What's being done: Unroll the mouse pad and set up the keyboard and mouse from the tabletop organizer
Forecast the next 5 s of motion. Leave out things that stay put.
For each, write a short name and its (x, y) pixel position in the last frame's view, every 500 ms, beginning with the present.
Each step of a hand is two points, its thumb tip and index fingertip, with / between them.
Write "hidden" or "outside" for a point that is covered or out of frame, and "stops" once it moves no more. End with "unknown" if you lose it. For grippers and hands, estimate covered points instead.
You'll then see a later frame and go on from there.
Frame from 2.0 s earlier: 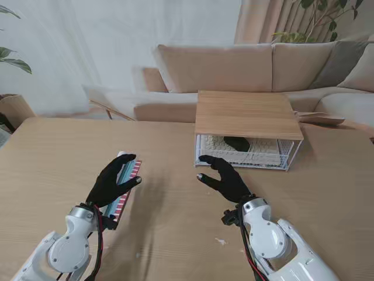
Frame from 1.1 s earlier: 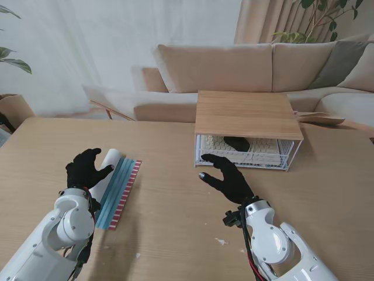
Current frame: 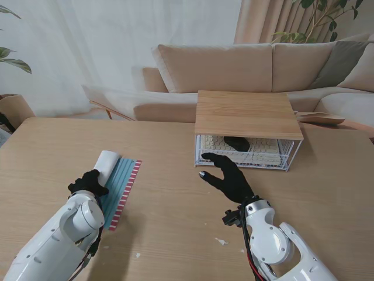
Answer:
blue striped mouse pad: (112, 190) (112, 190) (109, 190) (110, 196) (109, 176) (126, 167) (140, 157) (154, 163) (163, 176) (173, 191) (186, 212)
left hand: (108, 191)/(98, 172) (106, 188)/(95, 167) (104, 185)/(93, 164) (106, 186)/(104, 164) (108, 171)/(112, 153) (116, 163)/(117, 141) (129, 156)/(130, 132) (140, 162)/(136, 139) (143, 176)/(132, 152) (149, 190)/(134, 168) (160, 209)/(145, 192)
right hand: (200, 173)/(203, 155) (202, 173)/(203, 155) (202, 173)/(203, 156) (202, 173)/(204, 156) (203, 173)/(206, 156) (193, 184)/(199, 164) (188, 188)/(197, 167) (187, 180)/(200, 165) (193, 177)/(204, 163) (201, 178)/(210, 165) (212, 188)/(219, 174)

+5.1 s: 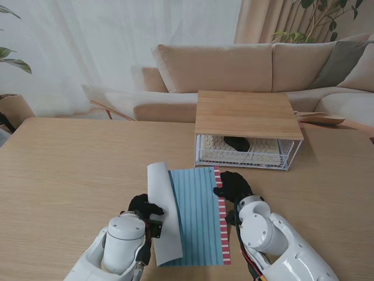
blue striped mouse pad: (188, 216) (192, 218) (195, 215) (194, 215) (194, 216) (191, 216) (184, 216) (175, 216) (177, 216) (189, 215) (228, 214)
left hand: (162, 212)/(147, 196) (163, 213)/(152, 194) (162, 208)/(162, 184) (170, 206)/(179, 187) (181, 212)/(191, 201) (167, 219)/(178, 213) (143, 218)/(154, 211) (116, 208)/(127, 200) (127, 194)/(135, 182) (145, 181)/(148, 164) (142, 181)/(143, 162)
right hand: (214, 190)/(220, 175) (215, 193)/(220, 177) (218, 192)/(222, 177) (218, 192)/(222, 177) (219, 192)/(223, 177) (219, 192)/(223, 177) (218, 192)/(222, 176) (218, 191)/(222, 176) (223, 191)/(226, 175) (235, 190)/(237, 175) (271, 189)/(271, 174)

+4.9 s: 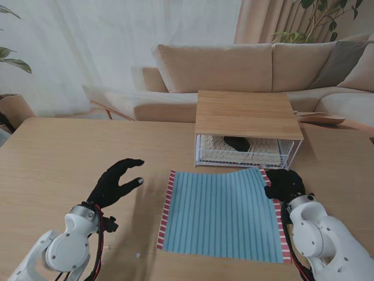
blue striped mouse pad: (222, 214) (252, 215) (271, 215) (281, 216) (285, 216) stops
left hand: (142, 181)/(143, 162) (141, 180)/(143, 162) (141, 180)/(142, 163) (142, 181)/(142, 163) (142, 182)/(142, 163) (142, 182)/(142, 163) (141, 181)/(141, 162) (141, 179)/(140, 160) (138, 177)/(137, 157) (136, 174)/(134, 155) (135, 173)/(133, 154)
right hand: (265, 189)/(266, 174) (296, 190)/(293, 174) (313, 191)/(310, 175) (323, 195)/(321, 177) (326, 198)/(324, 177) (320, 195)/(318, 168) (299, 186)/(300, 155) (255, 181)/(254, 151) (231, 171)/(230, 144) (228, 164)/(226, 140) (226, 164)/(227, 146)

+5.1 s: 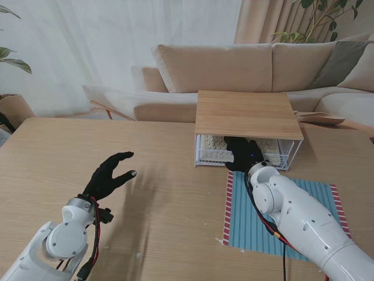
white wire drawer: (244, 145) (244, 145) (244, 147) (244, 150) (245, 154) (245, 158) (246, 163) (247, 166) (248, 169) stops
cream keyboard: (241, 148) (241, 149) (241, 150) (242, 154) (242, 159) (243, 163) (243, 167) (244, 171) (245, 174) stops
black computer mouse: (237, 142) (237, 143) (237, 144) (237, 147) (237, 151) (237, 156) (238, 160) (238, 163) (239, 167) stops
right hand: (226, 164)/(228, 147) (227, 163)/(226, 149) (228, 165)/(224, 150) (229, 169)/(224, 155) (229, 174)/(224, 160) (230, 179)/(224, 165) (230, 184)/(224, 170) (232, 189)/(225, 175) (233, 193)/(225, 179) stops

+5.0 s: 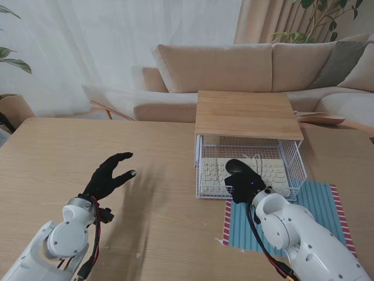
right hand: (233, 196)/(226, 181) (234, 198)/(226, 184) (235, 200)/(227, 185) (234, 201)/(228, 184) (231, 191)/(226, 170) (231, 185)/(228, 162) (230, 178)/(230, 154) (231, 178)/(231, 154) stops

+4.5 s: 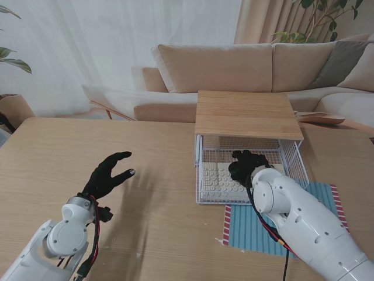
black computer mouse: (242, 172) (243, 171) (243, 171) (244, 171) (241, 167) (244, 163) (253, 158) (266, 154) (291, 160) (308, 165) (322, 173)
right hand: (233, 177)/(233, 155) (234, 177)/(232, 155) (235, 178)/(230, 155) (235, 178)/(229, 154) (234, 175)/(226, 150) (236, 172)/(227, 146) (246, 167)/(236, 139) (258, 163)/(248, 132) (281, 170)/(275, 137) (296, 174)/(294, 141) (308, 180)/(310, 148)

